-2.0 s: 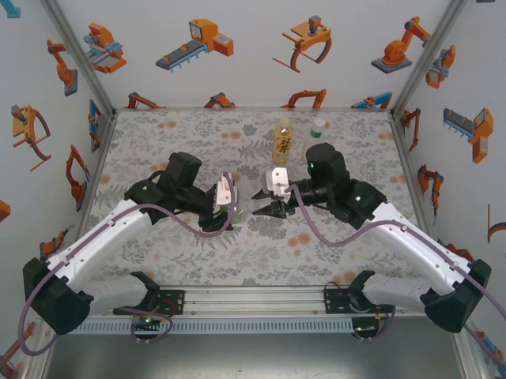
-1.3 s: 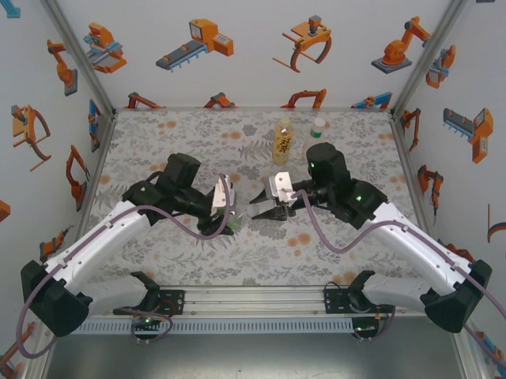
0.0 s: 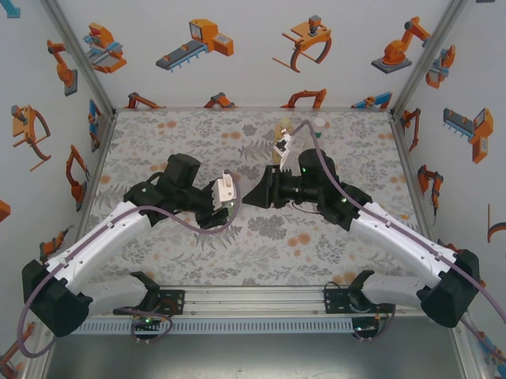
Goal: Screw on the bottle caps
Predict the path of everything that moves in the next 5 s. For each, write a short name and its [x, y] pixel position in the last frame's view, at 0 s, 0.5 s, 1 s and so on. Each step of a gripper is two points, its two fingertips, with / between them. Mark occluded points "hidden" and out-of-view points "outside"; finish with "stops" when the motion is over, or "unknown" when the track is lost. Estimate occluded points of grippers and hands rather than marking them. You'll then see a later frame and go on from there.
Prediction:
robot's right gripper: [246, 184]/[252, 183] [248, 183]/[254, 186] [250, 178]/[264, 177] [256, 201]/[261, 182] [252, 211]/[253, 193] [249, 206]/[249, 193] [248, 208]/[249, 192] [248, 206]/[248, 193] [245, 195]/[248, 185] [247, 184]/[254, 185] [248, 183]/[256, 186]

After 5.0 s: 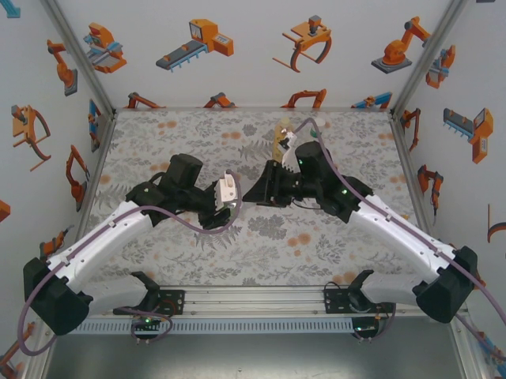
robot's right gripper: [248, 183]/[256, 186] [260, 185]/[269, 176] [253, 206]/[255, 187] [248, 203]/[249, 186] [247, 203]/[247, 190] [246, 203]/[247, 187] [246, 200]/[247, 187] [243, 182]/[248, 177] [243, 181]/[249, 185] [252, 173]/[263, 171] [250, 201]/[252, 180]

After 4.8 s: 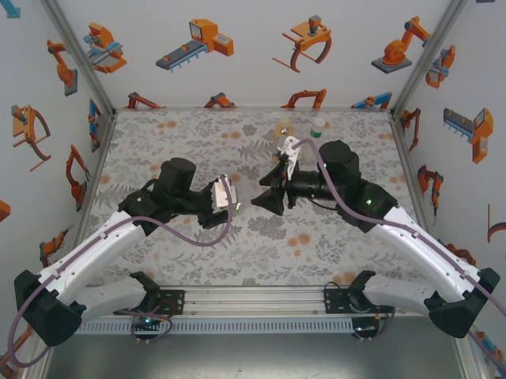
clear bottle with green label: [233, 207] [236, 208] [236, 209] [235, 208] [233, 207] [234, 206] [243, 194] [253, 170] [257, 154] stops
translucent gray bottle cap: [247, 197] [250, 199] [251, 201] [249, 201] [244, 198] [244, 195] [249, 180] [254, 155] [257, 140] stops
robot's left gripper: [238, 198]/[239, 215] [239, 200]/[240, 217] [239, 200]/[240, 217] [237, 200]/[239, 217] [235, 199]/[237, 216] [234, 191]/[238, 216] [233, 187]/[238, 216] stops
robot's right gripper: [250, 188]/[257, 172] [248, 207]/[247, 186] [245, 206]/[245, 192] [243, 199]/[244, 187] [244, 183]/[250, 180] [247, 179]/[253, 179] [247, 166]/[256, 165] [252, 142]/[261, 140] [255, 126]/[264, 124] [252, 123]/[261, 121] [250, 124]/[259, 122]

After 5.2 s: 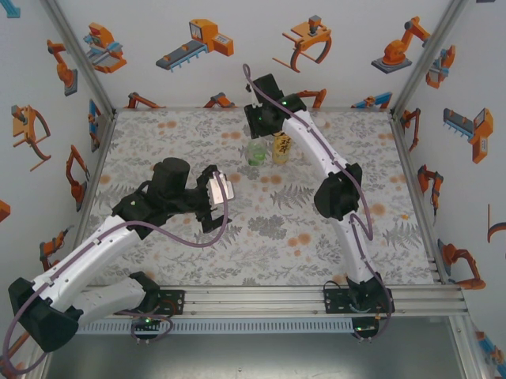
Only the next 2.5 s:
robot's left gripper: [232, 183]/[238, 215] [230, 180]/[238, 213] [215, 159]/[233, 185] [179, 166]/[205, 178] [149, 178]/[177, 182] [147, 180]/[173, 180]
robot's right gripper: [250, 124]/[260, 122] [251, 116]/[266, 111] [280, 118]/[310, 108] [332, 157]/[363, 154] [351, 189]/[379, 194] [348, 178]/[375, 183]

